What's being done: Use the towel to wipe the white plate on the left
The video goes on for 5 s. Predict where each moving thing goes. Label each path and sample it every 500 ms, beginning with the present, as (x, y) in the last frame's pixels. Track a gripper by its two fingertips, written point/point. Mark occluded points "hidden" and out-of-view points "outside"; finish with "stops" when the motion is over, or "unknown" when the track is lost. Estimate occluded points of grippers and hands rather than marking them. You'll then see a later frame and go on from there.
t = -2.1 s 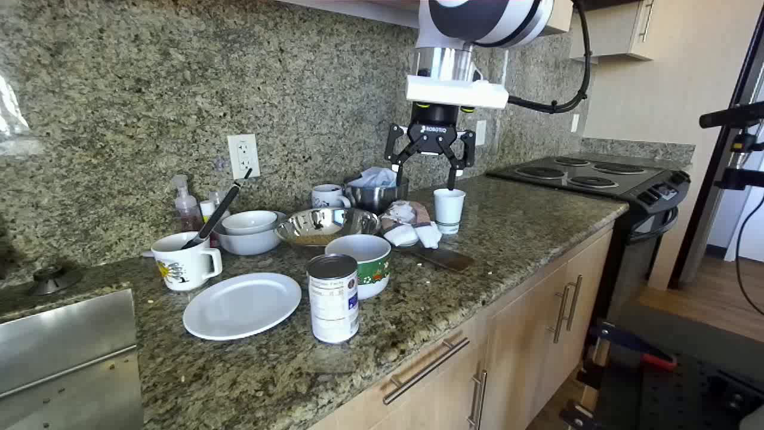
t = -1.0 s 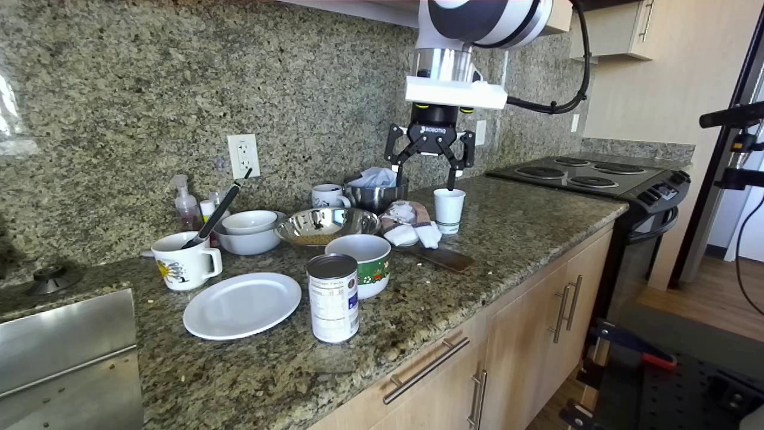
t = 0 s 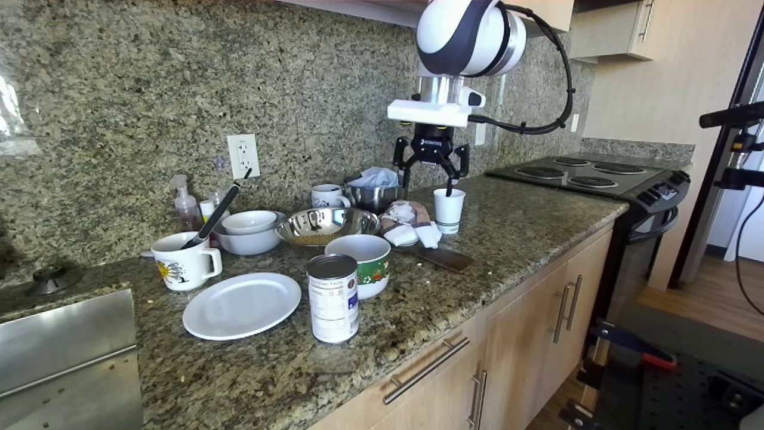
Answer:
patterned white towel: (408, 223) (408, 223) (408, 223) (409, 223) (409, 223) (406, 221) (403, 210) (390, 201) (353, 199) (316, 204) (297, 213)
gripper: (446, 195)/(407, 187) (443, 201)/(409, 191) (435, 209)/(405, 198) (430, 215)/(401, 204) (421, 217)/(407, 211) (414, 215)/(410, 214) (409, 198)/(406, 197) (387, 164)/(382, 163) (338, 152)/(333, 151) (288, 152)/(282, 150) (279, 159)/(273, 157)

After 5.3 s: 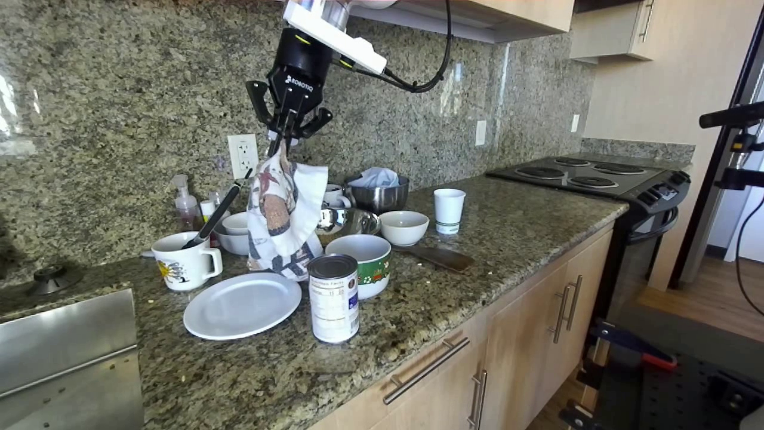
patterned white towel: (284, 220) (269, 239) (254, 265) (245, 290) (243, 299) (247, 301) (257, 297) (248, 298) (249, 300) (268, 303) (268, 301)
gripper: (279, 159)/(273, 157) (264, 179)/(258, 178) (230, 220)/(223, 221) (216, 257)/(209, 259) (219, 274)/(213, 275) (226, 289)/(221, 291) (245, 295)/(239, 297) (226, 283)/(220, 284) (206, 297)/(200, 298) (252, 285)/(246, 287) (261, 279)/(255, 282)

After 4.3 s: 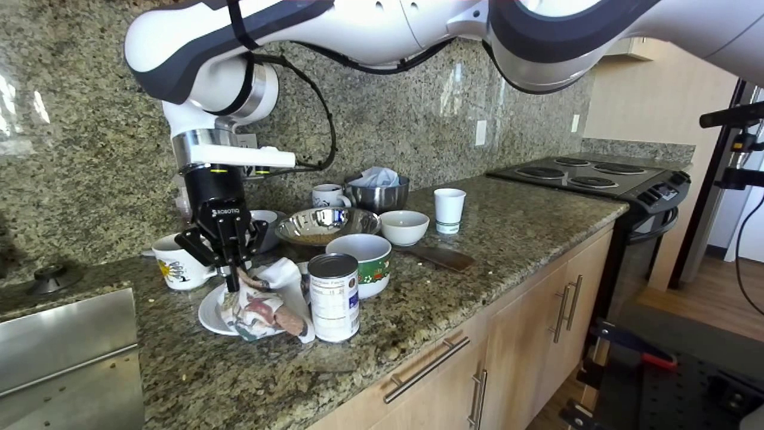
patterned white towel: (267, 303) (268, 301) (267, 300) (261, 302) (275, 300) (282, 296) (261, 294) (254, 291) (253, 274) (255, 255) (259, 236)
gripper: (240, 290)/(234, 292) (261, 279)/(255, 281) (240, 282)/(234, 285) (222, 297)/(216, 299) (271, 287)/(265, 290) (264, 279)/(259, 282) (234, 275)/(228, 278) (223, 278)/(217, 280) (228, 255)/(221, 256) (235, 213)/(229, 213) (252, 190)/(246, 190)

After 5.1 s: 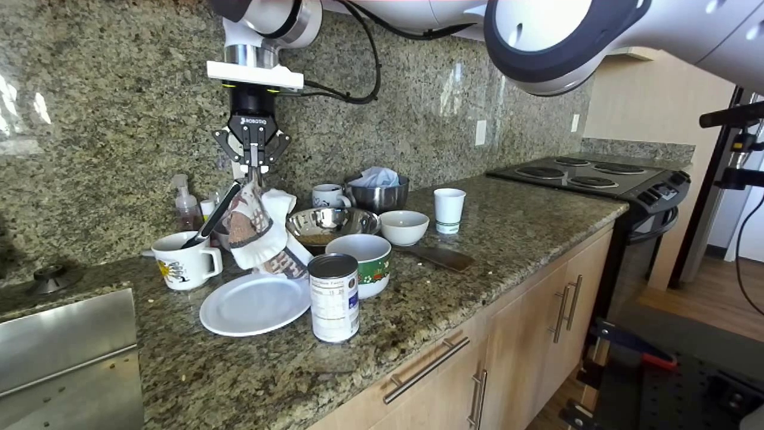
patterned white towel: (260, 234) (262, 228) (263, 225) (282, 225) (314, 209) (363, 199) (376, 196) (380, 193) (382, 196) (389, 208) (392, 213)
gripper: (257, 187)/(251, 187) (265, 176)/(260, 176) (262, 176)/(256, 176) (287, 178)/(282, 178) (333, 169)/(328, 169) (375, 165)/(372, 165) (394, 164)/(391, 164) (399, 157)/(396, 158) (403, 163)/(399, 163) (415, 168)/(397, 172) (425, 156)/(392, 163)

